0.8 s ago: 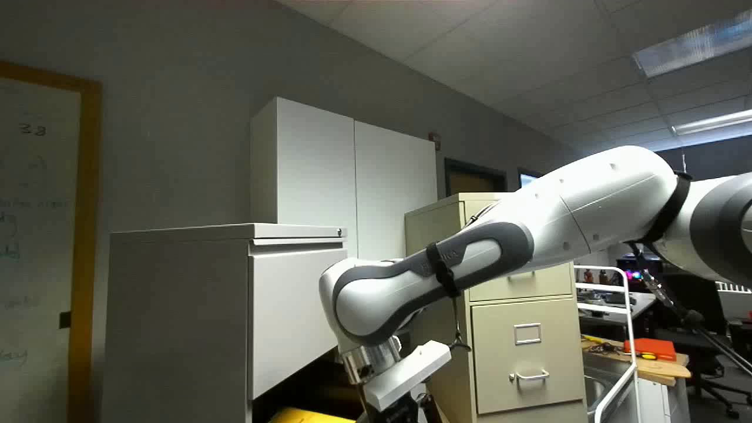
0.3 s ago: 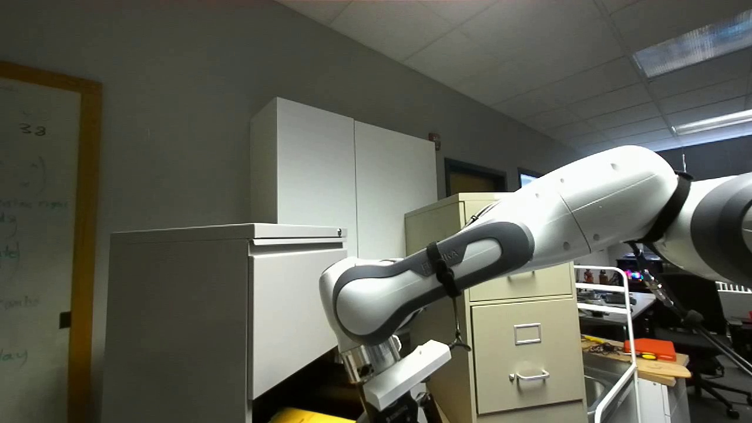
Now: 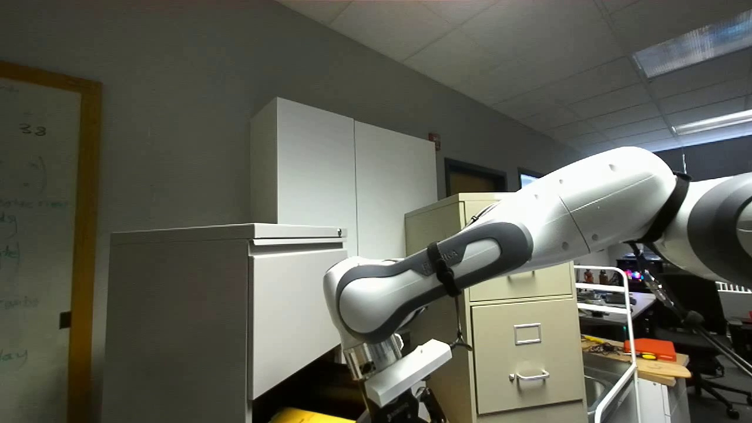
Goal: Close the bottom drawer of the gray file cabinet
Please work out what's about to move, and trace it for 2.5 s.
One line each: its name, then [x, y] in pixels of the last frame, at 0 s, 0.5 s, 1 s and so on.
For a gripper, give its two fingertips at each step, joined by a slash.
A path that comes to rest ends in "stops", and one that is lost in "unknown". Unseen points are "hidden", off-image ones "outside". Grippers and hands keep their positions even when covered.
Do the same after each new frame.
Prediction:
gray file cabinet drawer: [356, 396] [356, 396] [356, 396] [356, 396] [354, 396] [340, 396]
gripper: outside outside outside outside [411, 391]/[411, 390] [386, 377]/[386, 376]

